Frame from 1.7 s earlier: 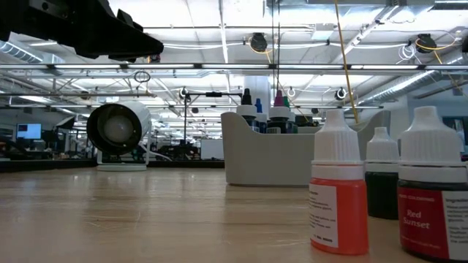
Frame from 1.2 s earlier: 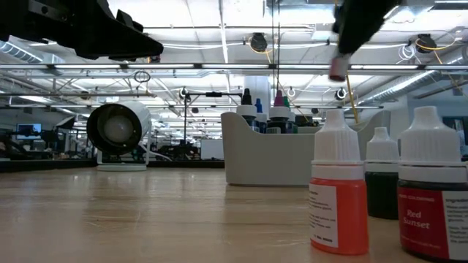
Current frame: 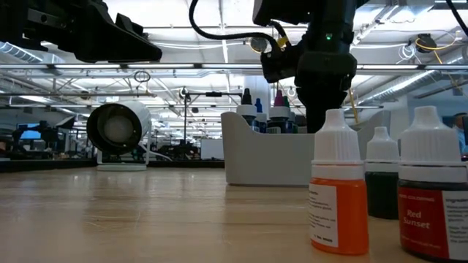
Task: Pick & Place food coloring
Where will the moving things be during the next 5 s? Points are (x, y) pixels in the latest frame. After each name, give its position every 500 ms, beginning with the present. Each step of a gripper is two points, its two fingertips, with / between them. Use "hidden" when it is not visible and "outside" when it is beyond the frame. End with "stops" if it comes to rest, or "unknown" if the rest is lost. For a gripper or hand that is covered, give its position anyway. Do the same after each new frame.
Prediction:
robot's right gripper: (316, 146)/(315, 146) (318, 162)/(318, 161) (316, 167)/(316, 166) (310, 146)/(313, 147) (311, 73)/(310, 79) outside/(363, 2) (402, 8)/(402, 8) outside/(389, 10) outside outside/(456, 48) (420, 83)/(387, 96)

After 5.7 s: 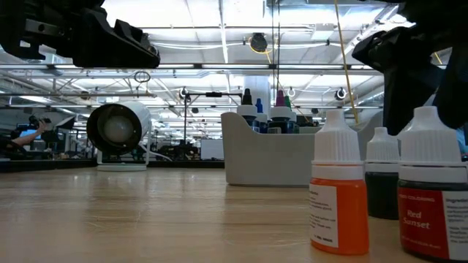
robot's right gripper: (431, 133)/(393, 132) (423, 149)/(388, 145) (425, 150)/(406, 149) (411, 149)/(407, 148) (404, 150)/(386, 148) (451, 142)/(423, 144) (434, 146)/(410, 147) outside/(462, 128) outside outside/(467, 150) outside

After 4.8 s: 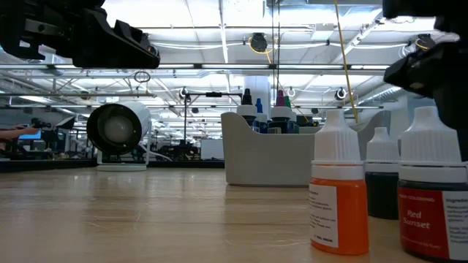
dark blue food coloring bottle: hidden hidden hidden (387, 21) (352, 62) hidden hidden hidden hidden hidden hidden
robot's left gripper: (161, 64)/(156, 64) (161, 64)/(156, 63) (161, 64)/(156, 63) (161, 64)/(156, 64) (160, 67)/(155, 67) (159, 70)/(154, 70) (164, 69)/(159, 70) (164, 69)/(159, 70) (163, 72)/(158, 72) (162, 76)/(157, 77) (162, 83)/(158, 84)
robot's right gripper: outside/(467, 162) outside outside outside (341, 65)/(339, 66) (324, 125)/(323, 126) (330, 168)/(329, 167) (325, 152)/(324, 152) (328, 52)/(325, 57) (362, 19)/(361, 20) outside

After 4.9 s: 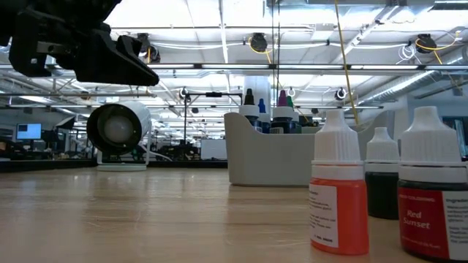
robot's left gripper: (161, 82)/(157, 83) (165, 87)/(162, 89) (172, 87)/(171, 89) (177, 91)/(177, 91) (171, 90)/(169, 90) (171, 91)/(170, 89) (167, 99)/(165, 99) (167, 99)/(165, 99) (162, 94)/(159, 93) stops
robot's right gripper: outside (367, 83)/(367, 83) (417, 79)/(416, 79) (390, 63)/(390, 63) outside outside outside outside outside outside outside

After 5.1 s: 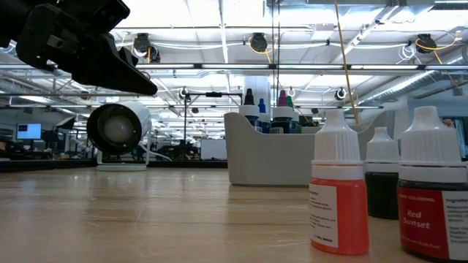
yellow food coloring bottle: hidden hidden hidden hidden hidden hidden (317, 50) (322, 120) hidden hidden hidden
robot's right gripper: outside outside outside outside outside outside (313, 50)/(311, 51) (318, 121)/(318, 121) (331, 121)/(329, 122) (345, 126)/(342, 127) (344, 134)/(343, 135)

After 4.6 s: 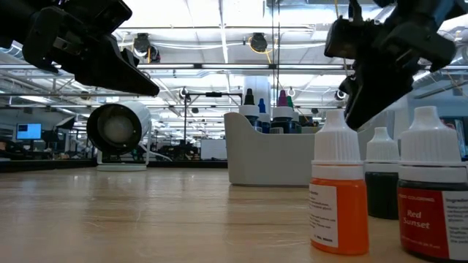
white plastic caddy: (309, 150) (309, 150) (309, 150) (309, 150) (309, 150) (309, 150) (312, 151) (328, 151) stops
robot's left gripper: (161, 93)/(158, 92) (161, 93)/(158, 93) (161, 93)/(158, 93) (161, 93)/(158, 93) (161, 93)/(158, 93) (161, 93)/(158, 93) (161, 93)/(158, 93) (162, 93)/(158, 93) (162, 93)/(158, 92) (169, 78)/(166, 78) (168, 3)/(162, 2)
robot's right gripper: (345, 129)/(343, 130) (344, 134)/(342, 135) (336, 131)/(335, 132) (336, 131)/(335, 132) (337, 131)/(335, 132) (341, 132)/(338, 133) (341, 133)/(338, 134) (340, 143)/(337, 144) (343, 127)/(337, 130) (346, 49)/(346, 49) (367, 87)/(367, 87)

